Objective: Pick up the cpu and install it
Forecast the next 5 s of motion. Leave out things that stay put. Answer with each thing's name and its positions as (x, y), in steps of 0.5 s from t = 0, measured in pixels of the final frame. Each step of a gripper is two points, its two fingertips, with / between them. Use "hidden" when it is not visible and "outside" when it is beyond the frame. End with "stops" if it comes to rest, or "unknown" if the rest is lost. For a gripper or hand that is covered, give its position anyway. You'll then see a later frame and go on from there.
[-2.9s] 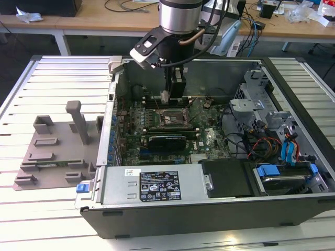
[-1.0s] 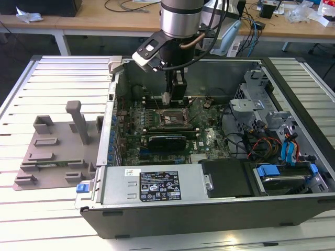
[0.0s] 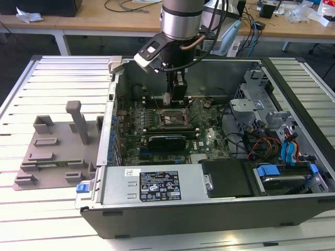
square silver CPU: (172, 99) (172, 99) (173, 98) (173, 99) (173, 101) (173, 102) (173, 103) (173, 105) (173, 106) stops
gripper: (173, 106)/(171, 95) (173, 106)/(171, 95) (173, 105)/(171, 94) (173, 106)/(171, 95) (174, 108)/(171, 97) (174, 109)/(171, 98) (174, 110)/(171, 100) (174, 111)/(171, 101) (173, 113)/(171, 102) stops

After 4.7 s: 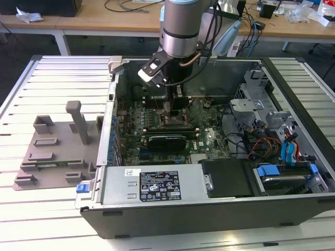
square silver CPU: (173, 108) (173, 109) (173, 111) (173, 112) (173, 114) stops
gripper: (173, 114)/(171, 104) (173, 115)/(171, 105) (173, 117)/(171, 106) (173, 119)/(171, 109) (173, 122)/(171, 111) (173, 123)/(171, 113) (173, 124)/(171, 114) (173, 124)/(171, 114) (174, 123)/(172, 113) stops

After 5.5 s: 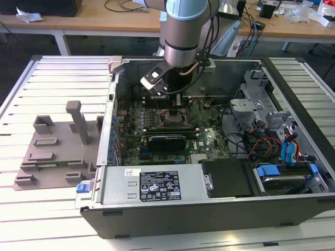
gripper: (173, 116)/(172, 112) (172, 114)/(172, 114) (172, 115)/(172, 115) (174, 115)/(174, 115) (175, 109)/(175, 109) (176, 107)/(176, 107) (177, 105)/(177, 105) (178, 97)/(177, 97) (178, 97)/(178, 97) (181, 97)/(181, 97) (195, 97)/(195, 97)

